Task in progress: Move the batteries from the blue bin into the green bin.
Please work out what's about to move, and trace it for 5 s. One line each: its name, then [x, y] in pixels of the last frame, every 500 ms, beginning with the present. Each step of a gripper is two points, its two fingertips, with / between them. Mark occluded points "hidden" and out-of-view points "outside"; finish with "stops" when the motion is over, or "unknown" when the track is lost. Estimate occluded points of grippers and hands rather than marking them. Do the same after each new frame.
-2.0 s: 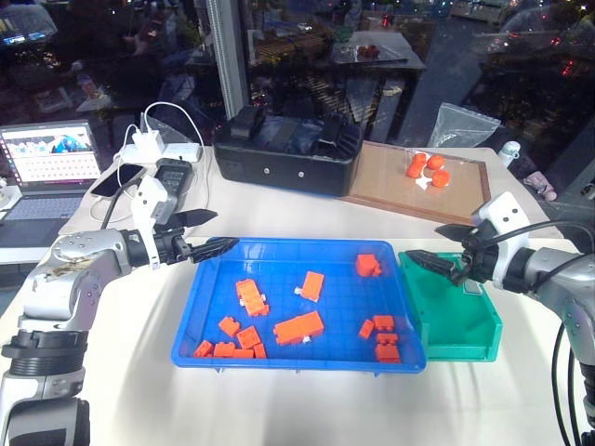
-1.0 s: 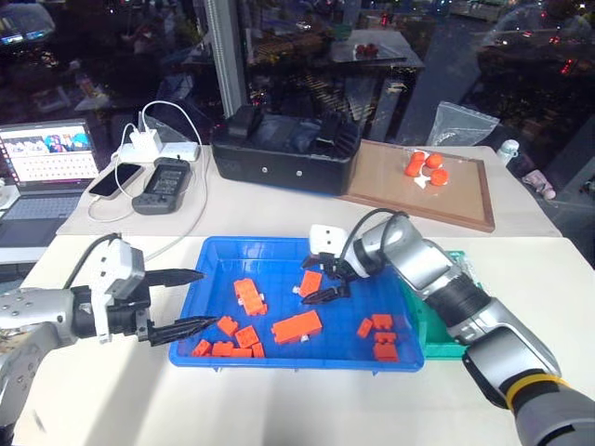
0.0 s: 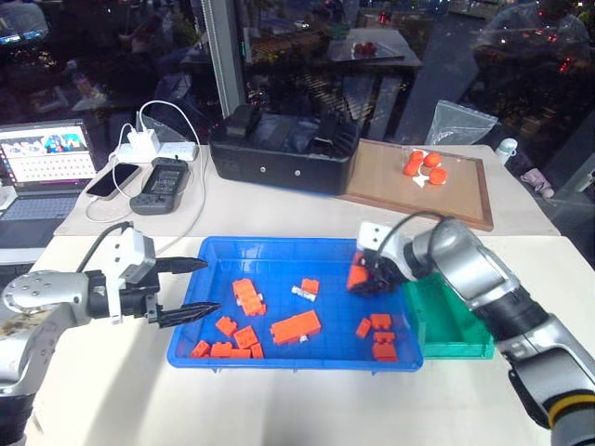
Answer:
small orange block: [310, 286] [305, 284] [306, 283] [305, 285] [306, 287] hidden hidden [337, 274] [331, 273] hidden hidden
white battery: [303, 294] [298, 293] [299, 292] [296, 294] [296, 296] [299, 291] [299, 291] hidden [445, 292] hidden hidden
left gripper: [209, 264]/[221, 305] [214, 259]/[225, 298] [210, 265]/[223, 304] [208, 261]/[224, 298] [206, 258]/[223, 295] [205, 258]/[222, 296] [216, 254]/[230, 294] [241, 243]/[249, 288] [245, 249]/[250, 294] [224, 271]/[227, 316] [215, 282]/[219, 327]
right gripper: [357, 261]/[350, 290] [356, 264]/[351, 298] [284, 262]/[281, 299] [291, 278]/[285, 304] [292, 285]/[288, 300] [292, 285]/[289, 294] [323, 260]/[320, 269] [398, 248]/[395, 257] [414, 287]/[412, 304] [341, 293]/[345, 328] [301, 305]/[308, 339]

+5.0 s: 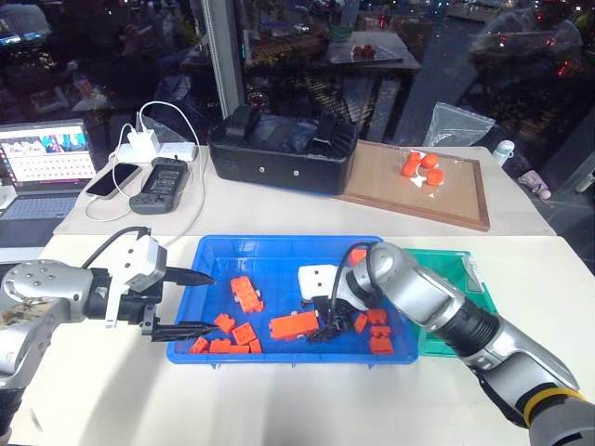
white battery: hidden hidden [439, 305] [438, 305] hidden [442, 307] [438, 304] [436, 307] [434, 313] [431, 319] [427, 318]
long orange block: [294, 325] [298, 298] [315, 270] [321, 258] [321, 258] [323, 258] [320, 258] hidden hidden hidden [312, 258]
white battery: [297, 325] [298, 325] [296, 324] [295, 324] [298, 319] [324, 278] [421, 280] [441, 289] [437, 296] [432, 303] [427, 301]
left gripper: [215, 282]/[219, 327] [219, 273]/[222, 318] [221, 271]/[225, 317] [220, 274]/[225, 319] [219, 278]/[223, 323] [226, 263]/[228, 310] [264, 230]/[264, 278] [246, 229]/[251, 275] [201, 244]/[214, 286] [155, 258]/[176, 297] [155, 265]/[173, 304]
right gripper: [301, 305]/[308, 339] [315, 282]/[312, 308] [335, 253]/[327, 285] [317, 265]/[314, 304] [292, 303]/[298, 345] [320, 267]/[320, 297] [416, 268]/[411, 295] [393, 271]/[386, 299] [317, 266]/[311, 297] [241, 262]/[235, 295] [228, 279]/[229, 310]

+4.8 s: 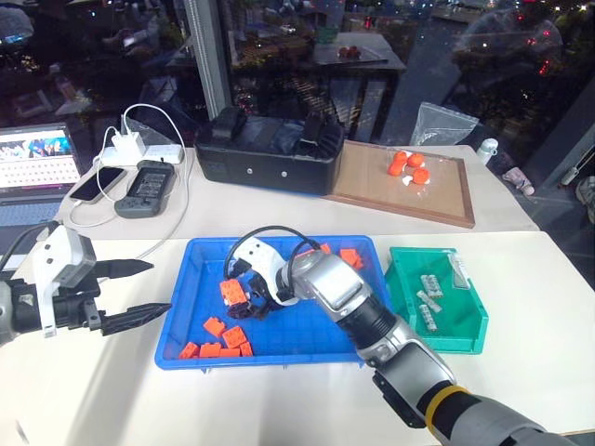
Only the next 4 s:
orange rectangular block: [234, 295] [235, 291] [286, 270] [281, 273] [280, 271] hidden [285, 270] stops
small orange block: hidden [242, 294] [294, 278] hidden hidden hidden [305, 279] stops
white battery: [237, 299] [235, 300] [235, 309] [235, 309] [236, 309] [252, 295] [387, 249] [425, 279] [427, 306]
left gripper: [154, 266]/[173, 305] [156, 263]/[174, 303] [172, 260]/[187, 300] [174, 253]/[188, 293] [172, 260]/[185, 299] [182, 258]/[193, 299] [235, 238]/[240, 281] [254, 235]/[258, 278] [255, 233]/[261, 274]
right gripper: [229, 276]/[227, 313] [226, 283]/[233, 306] [284, 267]/[289, 286] [262, 260]/[247, 295] [245, 289]/[240, 319] [259, 286]/[254, 302] [395, 245]/[389, 256] [436, 259]/[424, 278] [454, 267]/[434, 295]

